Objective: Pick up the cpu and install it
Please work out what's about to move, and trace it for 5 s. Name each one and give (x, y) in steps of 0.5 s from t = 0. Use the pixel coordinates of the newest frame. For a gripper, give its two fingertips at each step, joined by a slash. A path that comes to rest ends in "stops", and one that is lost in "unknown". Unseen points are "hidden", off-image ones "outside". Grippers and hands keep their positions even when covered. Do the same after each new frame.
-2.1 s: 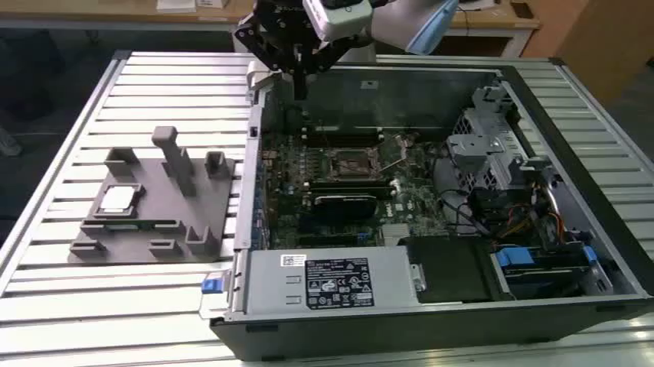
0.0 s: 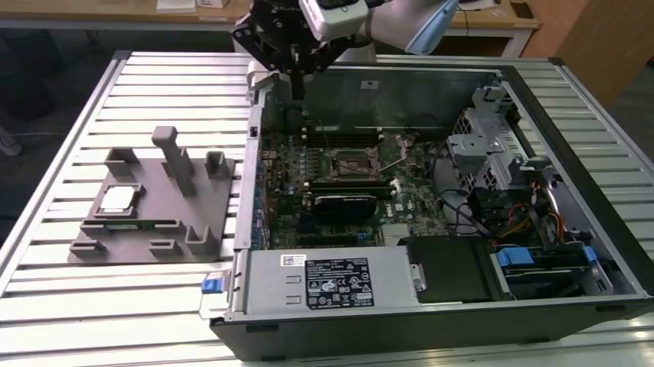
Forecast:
gripper: (300, 105)/(300, 105) (299, 105)/(298, 105) (298, 106)/(297, 106) (297, 106)/(296, 106) (294, 106)/(294, 106) (291, 106)/(291, 106) (288, 107)/(288, 107) (285, 108)/(285, 108) (281, 108)/(280, 108) (276, 108)/(275, 108) (271, 108)/(270, 108)

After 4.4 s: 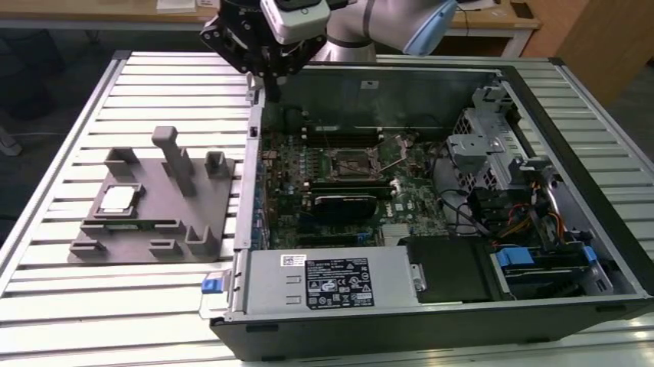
gripper: (277, 108)/(276, 108) (272, 108)/(271, 108) (266, 108)/(266, 108) (262, 108)/(262, 108) (259, 109)/(258, 109) (256, 109)/(255, 109) (253, 109)/(252, 109) (250, 109)/(249, 109) (245, 110)/(245, 110) (242, 110)/(241, 110) (238, 110)/(237, 110)

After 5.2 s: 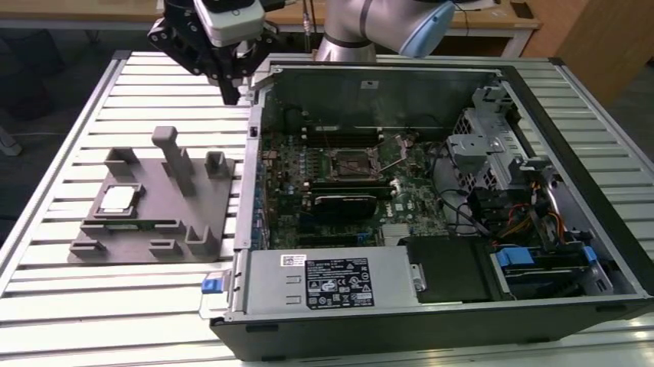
gripper: (236, 110)/(236, 110) (233, 110)/(233, 110) (229, 111)/(229, 111) (224, 111)/(224, 111) (220, 111)/(220, 111) (216, 112)/(215, 112) (211, 112)/(210, 112) (206, 112)/(206, 112) (201, 113)/(200, 113) (196, 113)/(195, 113) (191, 113)/(190, 113)

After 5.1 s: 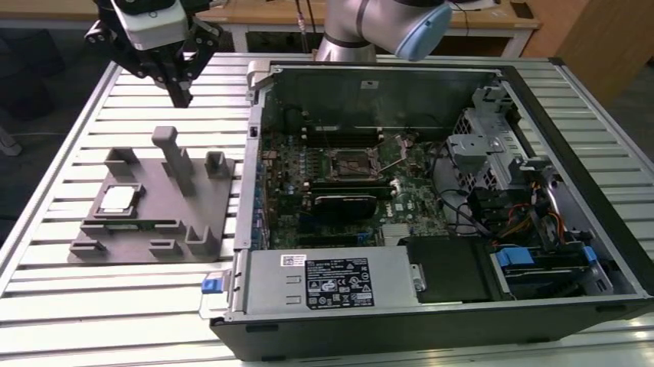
gripper: (190, 113)/(189, 113) (184, 113)/(184, 113) (179, 114)/(179, 114) (174, 114)/(173, 114) (168, 114)/(168, 114) (163, 115)/(162, 115) (157, 115)/(156, 115) (151, 115)/(150, 115) (145, 116)/(145, 116) (140, 118)/(140, 118) (135, 120)/(134, 120)

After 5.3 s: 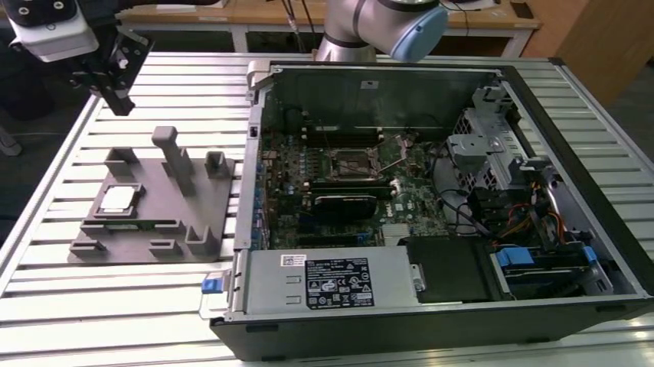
gripper: (132, 120)/(132, 120) (129, 121)/(129, 121) (127, 122)/(126, 122) (124, 123)/(123, 123) (120, 125)/(119, 125) (116, 127)/(115, 127) (111, 128)/(111, 128) (107, 131)/(107, 131) (105, 134)/(105, 134) stops

